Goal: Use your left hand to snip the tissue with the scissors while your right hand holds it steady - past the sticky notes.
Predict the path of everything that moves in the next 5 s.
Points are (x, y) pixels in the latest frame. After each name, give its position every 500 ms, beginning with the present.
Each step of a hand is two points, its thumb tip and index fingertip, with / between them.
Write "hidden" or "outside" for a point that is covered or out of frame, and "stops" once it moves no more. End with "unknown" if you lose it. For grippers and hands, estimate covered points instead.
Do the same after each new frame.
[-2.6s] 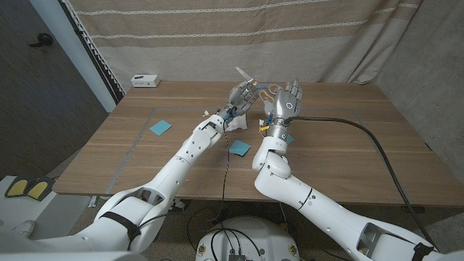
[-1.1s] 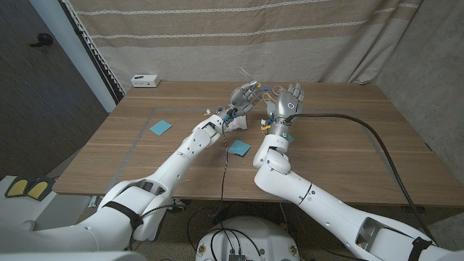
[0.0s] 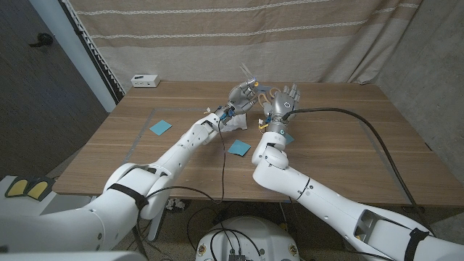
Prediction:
scissors with yellow and grey handles: (262, 88) (261, 88) (261, 88) (263, 87) (265, 86) (268, 86) (269, 84) (270, 82) stops
left robot hand: (250, 82)/(254, 79) (250, 82)/(253, 79) (249, 82)/(253, 79) (246, 81)/(254, 77) (244, 80)/(254, 74) (241, 79)/(255, 72) (235, 80)/(251, 70) (230, 80)/(246, 69) (224, 81)/(242, 69) (220, 84)/(239, 72) (216, 87)/(236, 74)

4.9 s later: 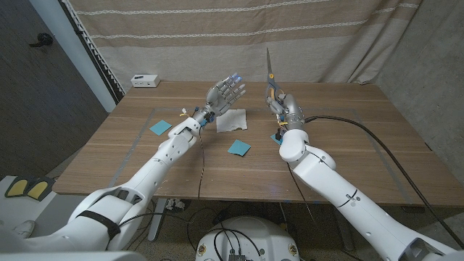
scissors with yellow and grey handles: (272, 81) (273, 82) (273, 84) (274, 85) (272, 87) (270, 88) (266, 89) stops
left robot hand: (216, 87)/(236, 74) (215, 88)/(235, 75) (214, 89)/(234, 76) (213, 90)/(233, 77) (213, 91)/(233, 78) (212, 91)/(232, 78) (212, 92)/(231, 79) (212, 93)/(231, 79) (211, 93)/(230, 79) (206, 92)/(226, 78) (202, 91)/(223, 78)
right robot hand: (268, 99)/(277, 94) (266, 98)/(274, 97) (265, 97)/(271, 100) (264, 96)/(267, 103) (262, 95)/(264, 105) (261, 95)/(260, 106) (256, 94)/(251, 106) (255, 91)/(247, 103) (254, 89)/(242, 102) stops

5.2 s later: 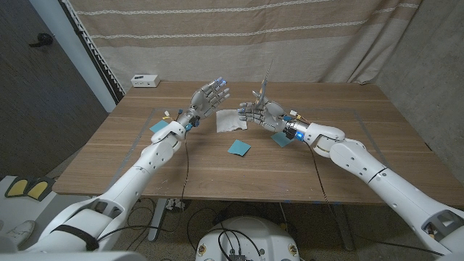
scissors with yellow and grey handles: (263, 90) (262, 92) (262, 95) (260, 98) stops
left robot hand: (201, 91)/(221, 78) (199, 91)/(220, 78) (197, 92)/(218, 80) (196, 93)/(217, 81) (196, 94)/(216, 82) (193, 93)/(213, 82) (190, 92)/(210, 82) (190, 92)/(210, 82) (192, 92)/(211, 84) (195, 93)/(214, 87) (200, 95)/(216, 89)
right robot hand: (252, 91)/(239, 104) (252, 93)/(237, 106) (251, 95)/(235, 108) (250, 98)/(234, 111) stops

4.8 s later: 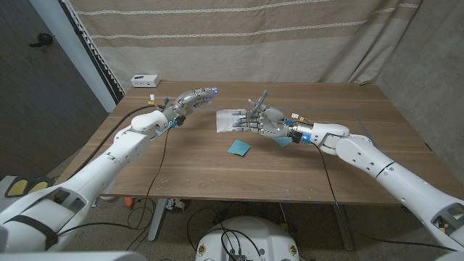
left robot hand: (199, 94)/(216, 89) (202, 96)/(217, 89) (209, 101)/(218, 93) (216, 106)/(218, 96) (220, 110)/(219, 99) (222, 114)/(221, 102) (224, 119)/(224, 105) (226, 122)/(226, 107) (228, 125)/(230, 112) (230, 127)/(231, 115) (230, 130)/(231, 117)

